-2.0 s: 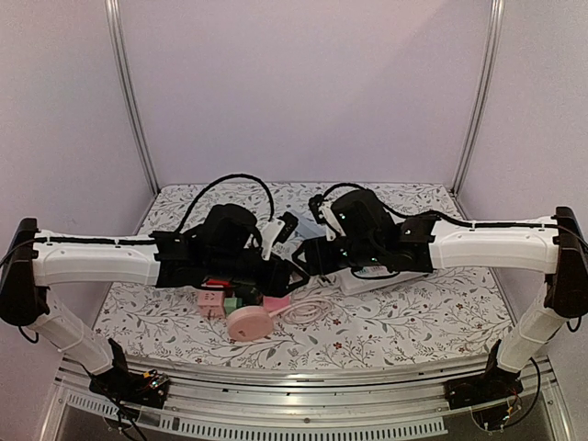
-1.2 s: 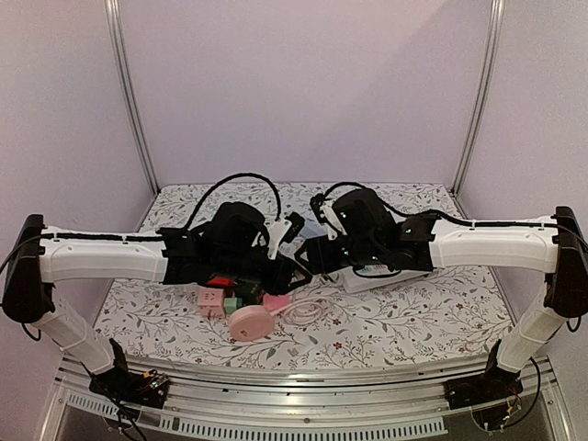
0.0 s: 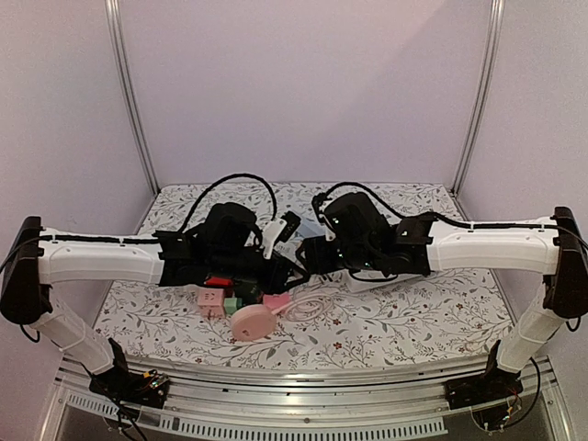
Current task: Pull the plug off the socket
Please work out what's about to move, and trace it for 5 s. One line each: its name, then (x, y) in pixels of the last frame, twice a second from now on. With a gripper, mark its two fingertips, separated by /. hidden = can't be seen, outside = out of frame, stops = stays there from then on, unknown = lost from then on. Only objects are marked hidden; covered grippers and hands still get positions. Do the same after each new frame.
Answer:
robot's left gripper: (298, 271)/(306, 276) (290, 268)/(298, 273) (288, 271)/(296, 276) (289, 266)/(298, 270) (287, 271)/(294, 274) (288, 271)/(296, 275) (286, 267)/(303, 277) (290, 269)/(306, 280) (297, 275)/(302, 279) (294, 276)/(302, 281) (298, 278)/(305, 284)
robot's right gripper: (298, 255)/(320, 250) (288, 256)/(308, 251) (286, 259)/(306, 254) (292, 250)/(314, 248) (285, 258)/(305, 255) (288, 258)/(307, 253) (290, 259)/(310, 254) (291, 259)/(311, 254) stops

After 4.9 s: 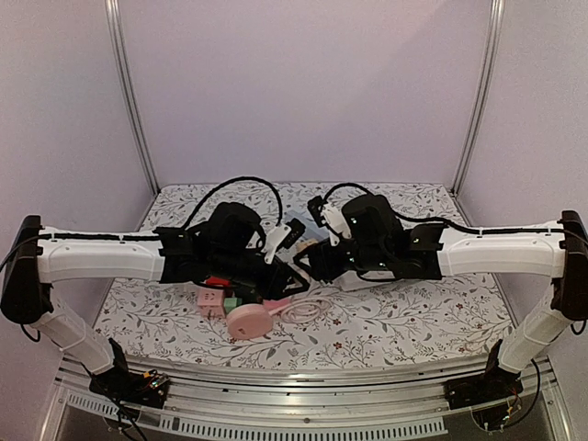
robot's left gripper: (298, 279)/(305, 284) (296, 274)/(304, 280) (290, 275)/(298, 280) (292, 275)/(299, 280) (290, 274)/(298, 280) (290, 279)/(297, 283) (292, 274)/(299, 279) (275, 264)/(298, 283) (276, 280)/(293, 296) (293, 286)/(296, 289) (294, 286)/(295, 287)
robot's right gripper: (294, 263)/(312, 254) (298, 255)/(320, 252) (290, 260)/(311, 256) (293, 257)/(315, 252) (293, 255)/(316, 253) (287, 263)/(307, 257) (294, 255)/(316, 251) (288, 261)/(307, 256) (293, 257)/(311, 255) (293, 251)/(311, 250) (294, 249)/(311, 247)

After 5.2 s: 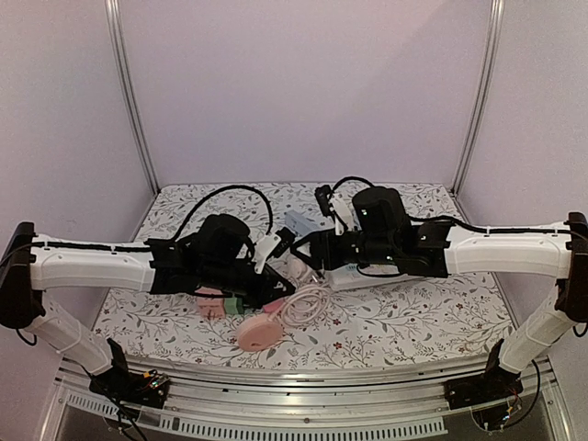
pink round socket with cord and plug: (280, 312) (281, 308) (280, 303) (282, 308) (278, 302) (273, 301) (278, 301) (281, 303) (280, 304) stops
white cube socket: (306, 266) (305, 263) (302, 258) (304, 263) (296, 249) (291, 248) (307, 254) (318, 259) stops
white power strip: (377, 272) (377, 270) (379, 269) (375, 273) (372, 264) (366, 265) (384, 265) (396, 265) stops
robot's left gripper: (291, 287)/(292, 288) (290, 284)/(291, 285) (286, 279)/(287, 280) (286, 284)/(287, 284) (277, 270)/(278, 271) (269, 270)/(270, 270) (249, 245)/(274, 261) (260, 231)/(289, 251) (262, 232)/(294, 252) (289, 256)/(314, 272) (299, 260)/(315, 270)
robot's right gripper: (294, 250)/(311, 245) (297, 245)/(317, 242) (295, 240)/(316, 239) (290, 247)/(307, 246) (288, 231)/(307, 229) (280, 231)/(299, 230) (306, 239)/(327, 237) (308, 244)/(328, 242) (308, 245)/(329, 243) (307, 246)/(327, 243) (303, 246)/(323, 244)

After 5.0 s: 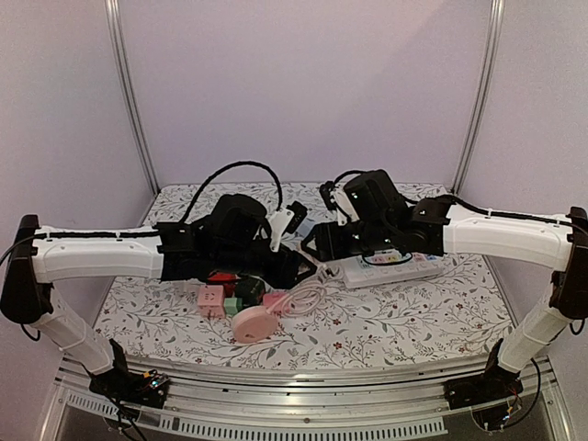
pink round socket with cord and plug: (277, 306) (276, 307) (272, 309) (270, 306) (269, 303) (253, 301) (230, 301) (219, 302) stops
white cube socket: (315, 262) (314, 263) (310, 266) (311, 261) (320, 255) (333, 253) (339, 252) (340, 252) (336, 255) (324, 262) (307, 274)
white power strip: (392, 267) (391, 267) (388, 270) (390, 271) (401, 268) (412, 265) (416, 263) (417, 263) (413, 265) (401, 271) (385, 279)
robot's left gripper: (299, 260)/(315, 269) (302, 261)/(312, 267) (299, 268)/(308, 274) (294, 260)/(304, 266) (288, 257)/(298, 263) (265, 248)/(275, 252) (212, 236)/(222, 235) (208, 244)/(218, 242) (190, 242)/(220, 236) (192, 235)/(220, 229) (223, 256)/(249, 250)
robot's right gripper: (302, 247)/(322, 244) (301, 247)/(321, 245) (300, 251)/(319, 245) (300, 243)/(321, 243) (323, 232)/(345, 234) (329, 236)/(350, 237) (335, 235)/(355, 236) (335, 234)/(356, 235) (331, 238)/(351, 238) (314, 243)/(334, 242) (299, 256)/(320, 258)

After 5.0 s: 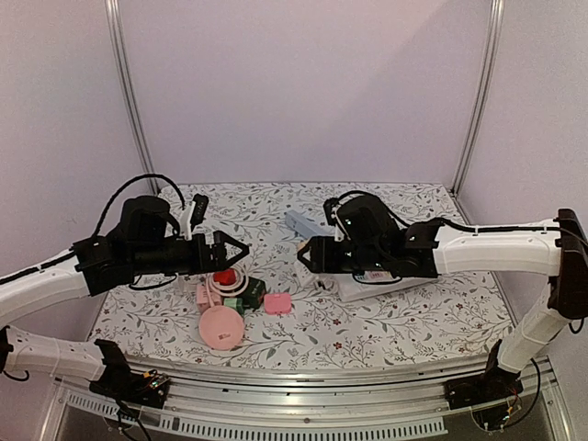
white cube socket: (307, 273) (302, 288) (292, 297) (293, 297) (293, 298) (294, 296) (294, 293) (291, 285) (287, 262) (282, 241) (279, 239)
robot's left gripper: (222, 256)/(248, 250) (235, 259)/(262, 254) (247, 264)/(277, 258) (275, 285)/(311, 273) (268, 298)/(305, 282) (280, 296)/(306, 288) (280, 295)/(306, 290) (281, 294)/(303, 290) (275, 271)/(297, 268) (269, 245)/(285, 242) (267, 248)/(276, 247)
robot's right gripper: (300, 256)/(321, 257) (293, 270)/(316, 272) (300, 251)/(335, 254) (337, 246)/(373, 248) (340, 245)/(376, 246) (339, 245)/(375, 246) (338, 244)/(374, 245) (336, 247)/(372, 247) (338, 245)/(373, 241) (328, 242)/(356, 231) (305, 261)/(334, 242)

